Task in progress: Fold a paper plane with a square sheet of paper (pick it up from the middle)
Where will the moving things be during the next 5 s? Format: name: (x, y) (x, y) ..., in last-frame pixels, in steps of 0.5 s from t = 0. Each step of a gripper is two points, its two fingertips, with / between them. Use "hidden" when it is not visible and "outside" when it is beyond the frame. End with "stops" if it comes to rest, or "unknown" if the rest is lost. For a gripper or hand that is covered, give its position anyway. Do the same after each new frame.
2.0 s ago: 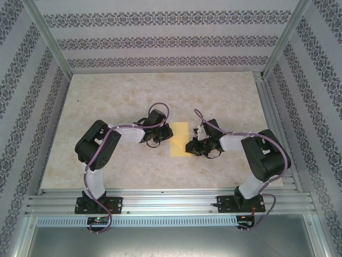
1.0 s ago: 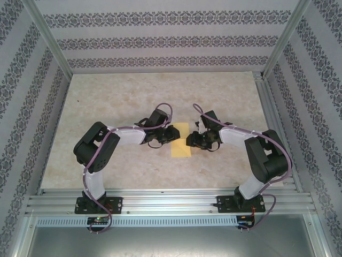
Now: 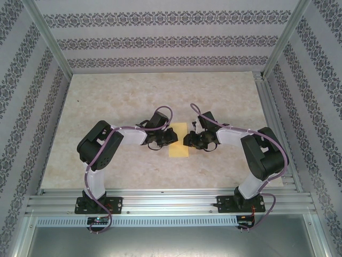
yellow paper sheet: (178, 140) (186, 131) (195, 123) (191, 131) (184, 142) (184, 142) (184, 142) (184, 142) (183, 142) stops
robot's left gripper: (175, 141)/(177, 141) (175, 141)/(177, 141) (169, 129)/(176, 126) (133, 128)/(139, 122) (124, 128)/(130, 121) (169, 137)/(172, 136) (177, 146)/(179, 146) (176, 147)/(178, 146) (177, 147)/(179, 146) (178, 144)/(185, 141) (182, 142)/(190, 136)
robot's right gripper: (184, 144)/(188, 146) (184, 144)/(186, 144) (194, 134)/(194, 134) (194, 138)/(194, 138) (171, 150)/(176, 147) (196, 142)/(204, 144) (190, 144)/(197, 146) (189, 144)/(195, 146) (187, 143)/(193, 145) stops

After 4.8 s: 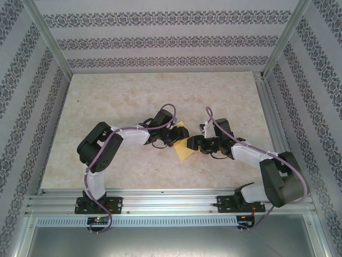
robot's left gripper: (181, 142)/(189, 137) (184, 141)/(191, 136) (185, 141)/(189, 138) (186, 142)/(189, 140) (187, 141)/(187, 141) (186, 139)/(186, 139) (184, 137)/(185, 137) stops
robot's right gripper: (185, 145)/(191, 148) (184, 142)/(189, 145) (182, 143)/(188, 146) (181, 144)/(187, 146) (181, 143)/(187, 146) (185, 146)/(190, 148) (187, 147)/(191, 148) (185, 148)/(188, 149) (183, 148)/(185, 149) (180, 147)/(182, 148) (179, 146)/(181, 147)

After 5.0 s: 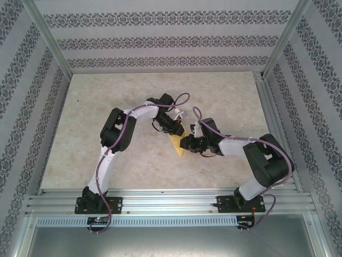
robot's left gripper: (183, 137)/(183, 137) (178, 138)/(182, 137) (177, 139)/(180, 138) (177, 140)/(179, 139) (178, 139)/(178, 139) stops
robot's right gripper: (178, 146)/(181, 147) (178, 145)/(180, 146) (178, 145)/(180, 146) (178, 145)/(180, 146) (178, 144)/(180, 145) (180, 147)/(182, 148) (178, 149)/(181, 150) (179, 150)/(181, 151) (179, 149)/(181, 150) (177, 153)/(179, 154) (178, 155)/(179, 155)

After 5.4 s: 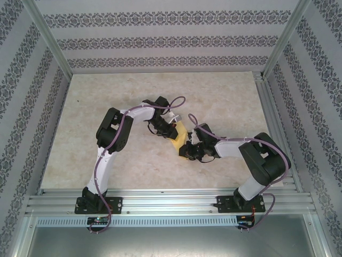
robot's right gripper: (178, 155)/(180, 156) (180, 143)/(181, 144) (181, 146)/(182, 147) (180, 138)/(182, 139) (181, 141)/(182, 142) (183, 134)/(185, 135) (183, 135)/(184, 136) (184, 132)/(186, 133) (185, 132)/(186, 133) (184, 128)/(186, 129) (185, 131)/(187, 132)

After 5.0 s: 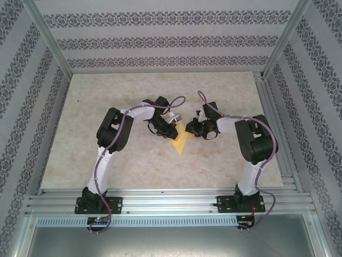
robot's left gripper: (176, 141)/(177, 141) (176, 141)/(177, 141) (176, 141)/(177, 141) (176, 140)/(176, 140) (175, 140)/(175, 140) (175, 140)/(175, 140) (175, 140)/(175, 140) (174, 140)/(175, 140) (168, 130)/(175, 130) (156, 139)/(163, 137) (147, 131)/(152, 126)
robot's right gripper: (185, 131)/(187, 132) (181, 140)/(182, 141) (181, 144)/(182, 145) (177, 146)/(179, 147) (177, 148)/(179, 149) (175, 150)/(177, 151) (175, 152)/(176, 153) (175, 152)/(177, 153) (177, 144)/(180, 146) (176, 137)/(181, 138) (169, 144)/(178, 142)

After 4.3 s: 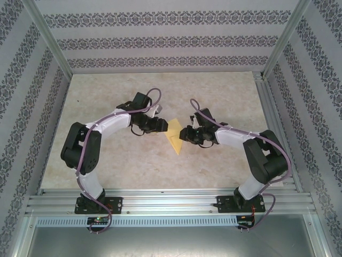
yellow paper sheet: (175, 135) (175, 135) (175, 135) (175, 135) (174, 133) (174, 131) (174, 131) (174, 131) (175, 129) stops
robot's left gripper: (160, 131)/(167, 130) (152, 131)/(158, 127) (141, 128)/(147, 122) (139, 127)/(145, 122) (139, 128)/(144, 123) (139, 128)/(145, 122) (140, 128)/(145, 122) (140, 127)/(146, 122) (140, 126)/(146, 121) (140, 127)/(147, 121) (147, 126)/(153, 121)
robot's right gripper: (180, 138)/(183, 139) (170, 139)/(179, 138) (168, 146)/(176, 143) (172, 146)/(177, 144) (178, 143)/(178, 143) (177, 137)/(177, 137) (173, 145)/(182, 141) (177, 146)/(183, 142) (182, 142)/(184, 141) (184, 136)/(184, 136) (183, 132)/(190, 132)

